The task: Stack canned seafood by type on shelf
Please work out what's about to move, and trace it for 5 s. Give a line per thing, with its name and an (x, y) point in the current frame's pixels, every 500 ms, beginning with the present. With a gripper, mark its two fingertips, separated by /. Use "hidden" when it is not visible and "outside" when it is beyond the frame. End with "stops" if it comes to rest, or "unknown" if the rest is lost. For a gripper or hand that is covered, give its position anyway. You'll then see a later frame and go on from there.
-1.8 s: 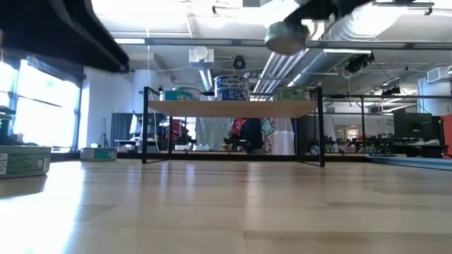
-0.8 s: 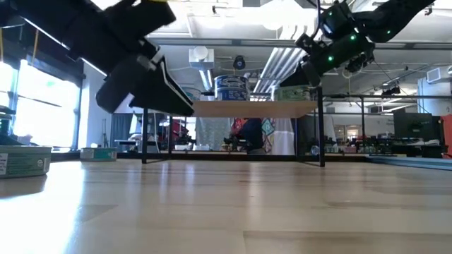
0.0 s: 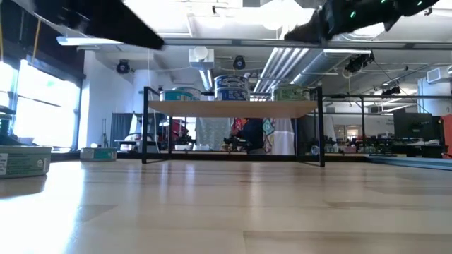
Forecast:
teal seafood can: (98, 155) (98, 155) (98, 155) (98, 155) (98, 155) (103, 151) (112, 145) (109, 142) (105, 141) (126, 142) (153, 144)
robot's left gripper: (167, 46)/(169, 47) (104, 64)/(112, 64) (90, 126)/(97, 130) (90, 134)/(96, 139) (96, 150)/(100, 155) (104, 155)/(104, 155) (88, 159)/(88, 159) (90, 153)/(90, 153) (113, 98)/(113, 98) (141, 92)/(147, 76) (159, 126)/(170, 124)
robot's right gripper: (284, 36)/(284, 39) outside/(303, 5) outside/(350, 12) outside outside outside outside outside outside outside outside

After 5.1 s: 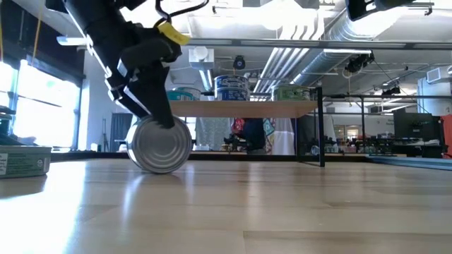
teal seafood can: (159, 144) (170, 86) (174, 60) (174, 73) (177, 78) (177, 83) (177, 86) stops
robot's left gripper: (162, 129)/(172, 127) (175, 112)/(176, 111) (179, 40)/(177, 47) (182, 67)/(182, 71) (182, 71)/(181, 79) (180, 77)/(177, 86) (177, 76)/(174, 86) (179, 51)/(180, 61) (177, 6)/(174, 8) (75, 66)/(73, 69) (61, 143)/(57, 145)
robot's right gripper: outside outside outside outside outside outside outside outside outside (362, 5)/(332, 21) (358, 17)/(328, 31)

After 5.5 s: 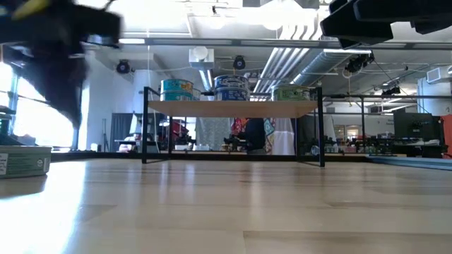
green tuna can: (18, 162) (53, 163) (85, 164) (134, 165) (183, 166) (202, 166) (215, 166) (237, 166) (261, 167) stops
robot's left gripper: (92, 127)/(90, 128) (40, 151)/(40, 151) (126, 89)/(126, 89) (59, 161)/(59, 161) (128, 130)/(128, 130) (155, 118)/(155, 118) (157, 116)/(157, 116) (156, 110)/(156, 110) (192, 109)/(192, 109) (221, 138)/(221, 138) (224, 143)/(224, 143)
robot's right gripper: (357, 14)/(327, 29) (357, 12)/(327, 27) (349, 15)/(321, 30) (332, 24)/(309, 37) (274, 38)/(259, 46) (199, 165)/(190, 151) (201, 175)/(201, 174) (256, 121)/(256, 121) (297, 127)/(297, 127) (274, 124)/(267, 120) (269, 176)/(248, 156)

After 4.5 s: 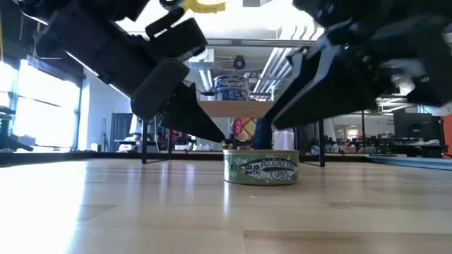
green tuna can: (261, 167) (260, 167) (256, 167) (271, 154) (268, 145) (259, 139) (258, 140) (258, 140) (257, 140) (283, 58) (296, 48)
robot's left gripper: (221, 138)/(221, 138) (224, 143)/(224, 143) (219, 146)/(219, 146) (242, 102)/(241, 106) (253, 113)/(246, 127) (245, 137)/(241, 156) (245, 145)/(245, 155) (244, 145)/(244, 155) (245, 143)/(245, 153) (207, 167)/(205, 181) (217, 159)/(217, 171)
robot's right gripper: (274, 124)/(267, 120) (269, 176)/(248, 156) (272, 189)/(272, 187) (281, 135)/(281, 135) (255, 110)/(255, 110) (247, 106)/(247, 106) (250, 77)/(245, 91) (272, 106)/(263, 103) (264, 120)/(259, 117) (305, 37)/(302, 35) (294, 39)/(292, 32)

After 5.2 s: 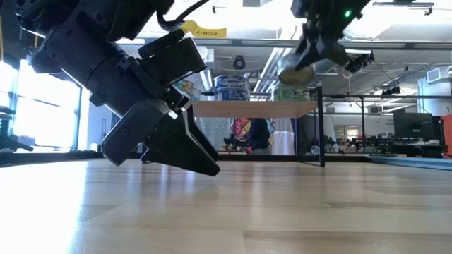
green tuna can: (296, 69) (295, 80) stops
robot's left gripper: (217, 159)/(217, 171) (217, 159)/(217, 171) (217, 159)/(217, 171) (219, 157)/(222, 166) (249, 95)/(255, 90) (187, 50)/(187, 39) (156, 66)/(157, 56) (142, 63)/(141, 55) (129, 66)/(128, 59) (123, 71)/(121, 64) (119, 69)/(117, 62)
robot's right gripper: (295, 64)/(293, 58) (292, 78)/(291, 69) (284, 53)/(285, 44) (343, 53)/(337, 57) (378, 58)/(378, 59) (380, 65)/(380, 65) (393, 47)/(393, 47) (389, 49)/(389, 49) (387, 30)/(387, 30) (394, 42)/(394, 42) (394, 40)/(394, 40)

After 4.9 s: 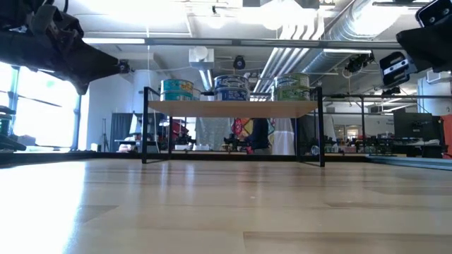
robot's left gripper: (121, 71)/(119, 64) (116, 69)/(112, 62) (114, 61)/(109, 56) (112, 59)/(107, 54) (114, 62)/(109, 57) stops
robot's right gripper: (401, 37)/(401, 37) (389, 42)/(389, 42) (383, 48)/(383, 48) (379, 50)/(379, 50) (362, 60)/(362, 60) stops

